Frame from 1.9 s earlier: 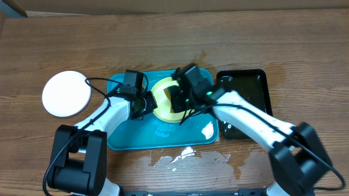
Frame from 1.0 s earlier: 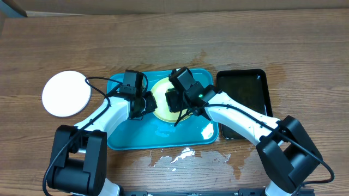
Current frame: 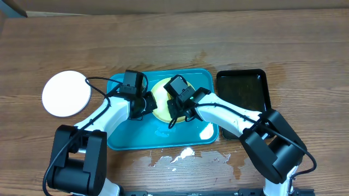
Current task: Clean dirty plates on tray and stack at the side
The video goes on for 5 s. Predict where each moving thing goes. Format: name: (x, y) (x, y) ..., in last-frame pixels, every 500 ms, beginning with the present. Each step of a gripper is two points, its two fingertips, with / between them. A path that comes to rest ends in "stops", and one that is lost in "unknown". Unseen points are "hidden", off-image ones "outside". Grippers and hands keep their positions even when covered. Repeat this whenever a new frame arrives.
yellow plate: (173, 100) (173, 101) (173, 101) (173, 101) (173, 102) (172, 102) (173, 105) (174, 107) (174, 108) (176, 108) (178, 108)
yellow and green sponge: (174, 102) hidden hidden (182, 91) (180, 89) (176, 87) (175, 81) (170, 84) (172, 90) (176, 91) hidden
robot's right gripper: (179, 108)/(179, 108) (189, 104)/(189, 104) (190, 104)/(190, 104) (192, 98)/(192, 98) (188, 97)/(188, 97) (182, 94)/(182, 94) (182, 92)/(182, 92) (175, 90)/(175, 90) (179, 99)/(179, 99) (191, 99)/(191, 99) (206, 91)/(206, 91)

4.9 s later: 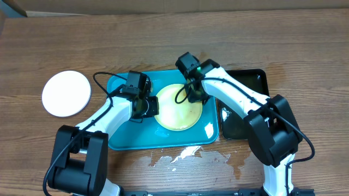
yellow plate: (178, 107) (176, 109) (168, 108) (169, 100) (169, 94) (168, 93) (168, 94) (168, 95) (167, 94) stops
yellow and green sponge: hidden (190, 91) (208, 83) (217, 80) (213, 80) (171, 88) (166, 91) (168, 90) (177, 91) (175, 100) (171, 107)
robot's left gripper: (154, 111)/(154, 111) (152, 111)/(152, 111) (143, 109)/(143, 109) (139, 92)/(139, 92) (146, 92)/(146, 92) (145, 92)/(145, 92) (145, 93)/(145, 92) (144, 93)/(144, 93) (143, 92)/(143, 92) stops
robot's right gripper: (203, 96)/(203, 96) (192, 95)/(192, 95) (211, 86)/(211, 86) (243, 84)/(243, 84) (214, 86)/(214, 86) (175, 93)/(175, 93) (167, 96)/(167, 96) (173, 93)/(173, 93) (183, 87)/(183, 87) (176, 106)/(176, 106) (179, 111)/(179, 111)

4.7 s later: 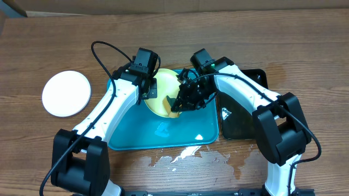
yellow plate: (166, 93) (166, 93) (166, 93) (166, 92) (165, 92) (165, 92) (169, 88) (174, 85) (181, 73) (184, 73) (146, 74)
yellow and green sponge: (171, 106) (171, 108) (171, 109) (174, 104) (179, 96) (183, 87) (209, 91) (239, 97) (246, 97) stops
robot's left gripper: (142, 91)/(142, 91) (142, 91)/(142, 91) (142, 91)/(142, 91) (142, 91)/(142, 91) (142, 91)/(142, 91) (142, 91)/(142, 91) (139, 79)/(139, 79) (151, 74)/(151, 74) (167, 72)/(167, 72) (170, 75)/(170, 75) (131, 72)/(131, 72)
robot's right gripper: (175, 111)/(175, 111) (180, 111)/(180, 111) (176, 113)/(176, 113) (175, 109)/(175, 109) (181, 103)/(181, 103) (187, 89)/(187, 89) (225, 91)/(225, 91) (247, 104)/(249, 104) (246, 103)/(264, 106) (244, 102)/(268, 107) (243, 98)/(267, 102)

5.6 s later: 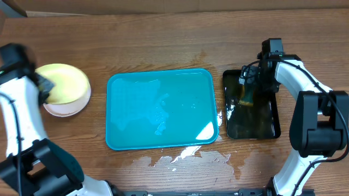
yellow plate: (62, 84) (66, 90) (68, 93) stops
robot's left gripper: (40, 100)/(40, 100) (35, 113)/(43, 99) (59, 97)/(72, 77) (75, 88)/(92, 72) (72, 90)/(89, 73) stops
robot's right gripper: (243, 82)/(266, 86) (243, 82)/(266, 86) (243, 82)/(266, 86) (243, 82)/(266, 86) (243, 82)/(266, 86) (239, 73)/(263, 76) (257, 48)/(288, 50) (293, 70)/(335, 72) (286, 105)/(323, 105) (272, 104)/(303, 104) (256, 111)/(284, 110)

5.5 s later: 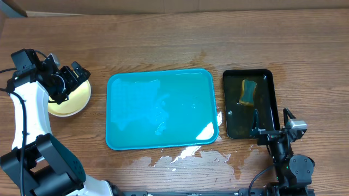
robot's left gripper: (72, 90)/(89, 74) (72, 90)/(89, 74) (78, 74)/(103, 62) (75, 89)/(112, 86) (76, 106)/(111, 103) (79, 106)/(114, 108) (88, 112)/(115, 107) (90, 118)/(117, 112) (94, 116)/(123, 113) stops

